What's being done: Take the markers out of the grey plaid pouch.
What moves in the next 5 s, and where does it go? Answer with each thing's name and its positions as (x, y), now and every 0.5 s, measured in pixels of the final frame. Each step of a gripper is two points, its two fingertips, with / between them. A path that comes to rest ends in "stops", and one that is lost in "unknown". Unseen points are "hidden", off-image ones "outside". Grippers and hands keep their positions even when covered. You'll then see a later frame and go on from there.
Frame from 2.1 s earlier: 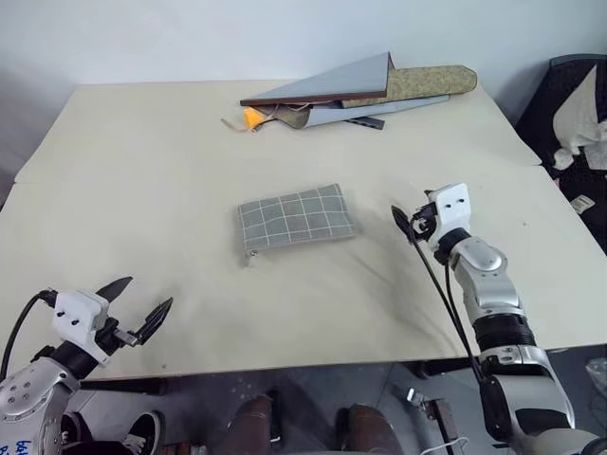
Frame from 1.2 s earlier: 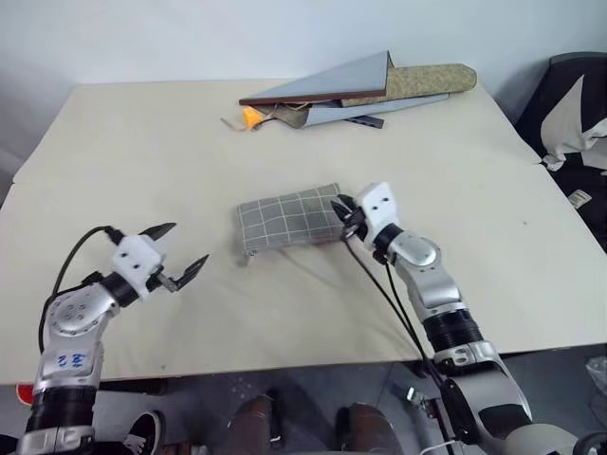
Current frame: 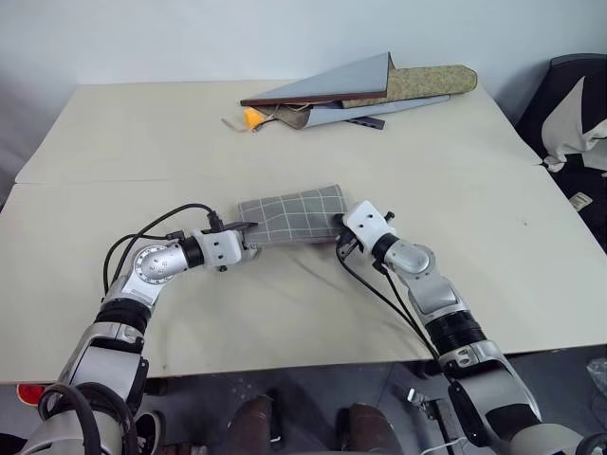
grey plaid pouch: (295, 217) (300, 215) (337, 203) (343, 214) (340, 217) (302, 223) (299, 231) (319, 226) (347, 235) (356, 246) (356, 249)
left gripper: (258, 224)/(257, 246) (265, 227)/(260, 237) (287, 212)/(285, 219) (302, 228)/(300, 234) (298, 228)/(296, 234) (256, 231)/(254, 238) (250, 235)/(252, 242) (273, 229)/(275, 232) (303, 243)/(306, 247) (315, 253)/(318, 257) (322, 255)/(325, 259)
right gripper: (335, 227)/(334, 217) (325, 234)/(342, 212) (291, 266)/(317, 245) (290, 246)/(308, 237) (307, 247)/(314, 240) (352, 238)/(362, 231) (376, 238)/(385, 224) (378, 203)/(386, 187) (340, 216)/(342, 212) (334, 245)/(337, 238) (334, 249)/(338, 240)

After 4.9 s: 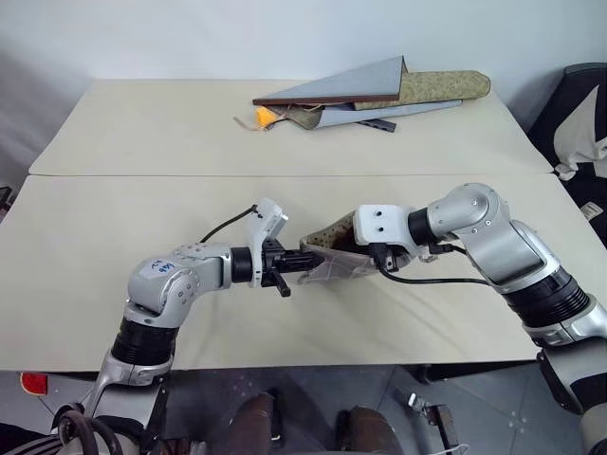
grey plaid pouch: (356, 249) (357, 247) (360, 246) (362, 246) (365, 243) (367, 241) (367, 243) (365, 249) (369, 246) (372, 243) (373, 242)
green highlighter marker: hidden hidden hidden hidden (370, 241) (379, 233) (384, 229) hidden hidden hidden (399, 236)
red and black marker: hidden hidden hidden hidden (362, 246) (370, 238) (374, 234) hidden hidden hidden hidden
right gripper: (334, 248)/(339, 241) (333, 254)/(338, 238) (337, 255)/(344, 236) (338, 256)/(346, 236) (342, 246)/(349, 238) (353, 239)/(358, 224) (352, 241)/(358, 224) (340, 256)/(344, 239) (340, 249)/(344, 241) (345, 242)/(348, 232) (380, 231)/(380, 218)

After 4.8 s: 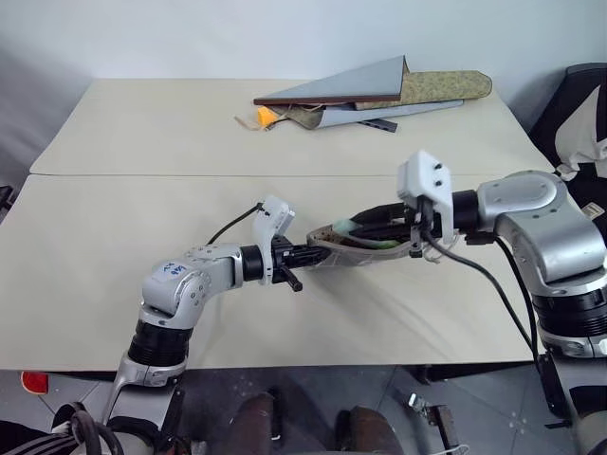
grey plaid pouch: (372, 243) (374, 240) (374, 238) (373, 236) (371, 235) (371, 235) (367, 235) (365, 234) (369, 234) (370, 230) (343, 219)
green highlighter marker: (368, 236) (446, 235) (475, 237) (474, 242) (476, 243) (472, 241) hidden hidden hidden (466, 240) (460, 237)
red and black marker: hidden hidden hidden hidden hidden hidden hidden hidden hidden (371, 228) (403, 246)
left gripper: (329, 248)/(332, 252) (330, 248)/(333, 251) (330, 247)/(333, 250) (330, 245)/(333, 248) (331, 244)/(334, 246) (332, 244)/(335, 246) (333, 244)/(335, 248) (334, 246)/(337, 250) (334, 244)/(337, 247) (332, 238)/(334, 241) (305, 232)/(308, 235)
right gripper: (348, 233)/(350, 219) (427, 227)/(425, 216) (455, 231)/(457, 217) (414, 223)/(422, 203) (364, 215)/(367, 193) (361, 243)/(361, 223) (349, 244)/(353, 226) (343, 243)/(347, 232) (346, 237)/(348, 230) (348, 229)/(348, 220) (386, 244)/(389, 235)

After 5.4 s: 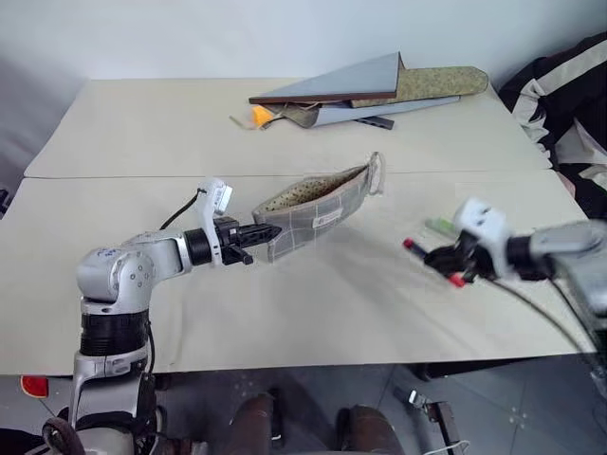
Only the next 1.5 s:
grey plaid pouch: (316, 209) (273, 206) (244, 207) (236, 215)
red and black marker: (434, 263) (421, 263) stops
left gripper: (279, 227)/(283, 229) (242, 223)/(246, 226) (207, 223)/(212, 226) (158, 237)/(185, 241)
right gripper: (423, 260)/(430, 252) (393, 246)/(406, 225) (370, 223)/(392, 193) (380, 228)/(403, 201)

